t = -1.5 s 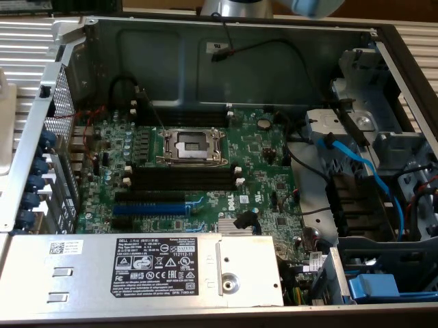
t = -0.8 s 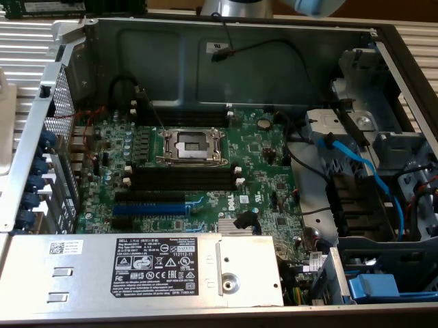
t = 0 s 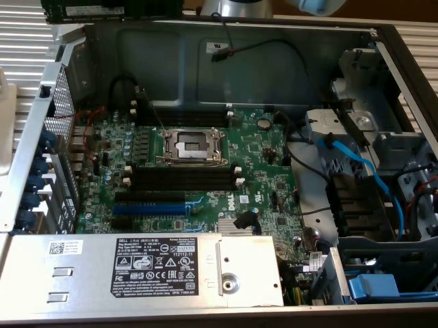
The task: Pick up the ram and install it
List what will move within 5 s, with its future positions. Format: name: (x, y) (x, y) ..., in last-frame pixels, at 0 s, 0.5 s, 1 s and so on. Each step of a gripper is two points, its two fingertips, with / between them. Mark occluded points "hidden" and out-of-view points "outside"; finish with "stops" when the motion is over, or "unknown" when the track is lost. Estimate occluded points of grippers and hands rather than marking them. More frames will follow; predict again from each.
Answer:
green RAM stick: (113, 10) (130, 15) (148, 21) (165, 27) (175, 31) (175, 31) (176, 32) (176, 32) (176, 33) (176, 35) (176, 36)
gripper: (110, 8)/(110, 9) (134, 12)/(135, 13) (158, 17)/(158, 18) (171, 25)/(172, 26) (172, 32)/(172, 33) stops

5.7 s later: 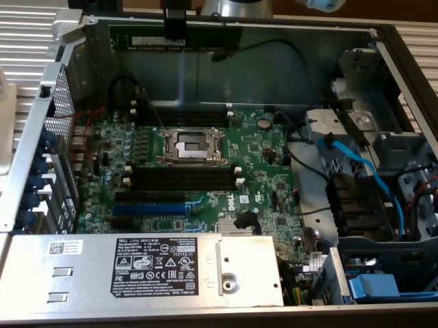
green RAM stick: (176, 39) (180, 42) (183, 47) (187, 55) (192, 62) (192, 70) (191, 76) (191, 80) (191, 86) (191, 92) (191, 97)
gripper: (173, 38)/(173, 39) (175, 40)/(175, 42) (180, 46)/(180, 47) (184, 54)/(184, 55) (189, 62)/(189, 63) (189, 70)/(189, 71) (188, 79)/(189, 80) (188, 79)/(188, 80) (188, 85)/(188, 86) (188, 91)/(188, 92) (188, 97)/(188, 99)

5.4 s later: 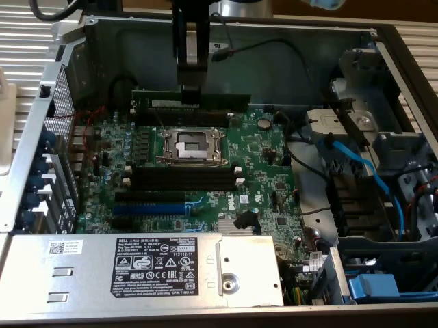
green RAM stick: (191, 102) (191, 110) (191, 118) (192, 127) (193, 133) (194, 138) (191, 147) (189, 153) (189, 157) stops
gripper: (189, 103)/(189, 104) (190, 112)/(190, 114) (190, 119)/(190, 121) (190, 128)/(190, 130) (192, 135)/(192, 136) (192, 141)/(192, 142) (189, 148)/(189, 149) (188, 156)/(189, 158) (188, 161)/(188, 163) stops

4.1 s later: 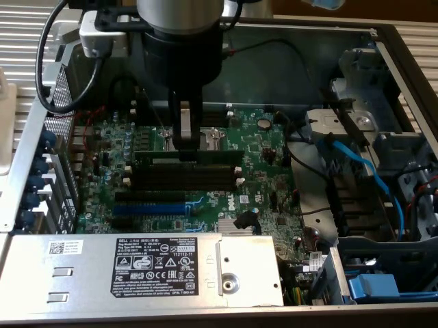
green RAM stick: (189, 158) (188, 159) (187, 160) (187, 162) (186, 164) (186, 166) (185, 168) stops
gripper: (188, 162)/(188, 163) (187, 162)/(187, 164) (187, 163)/(187, 165) (186, 166)/(186, 168) (186, 170)/(186, 171) (185, 172)/(185, 173) (184, 173)/(184, 175) stops

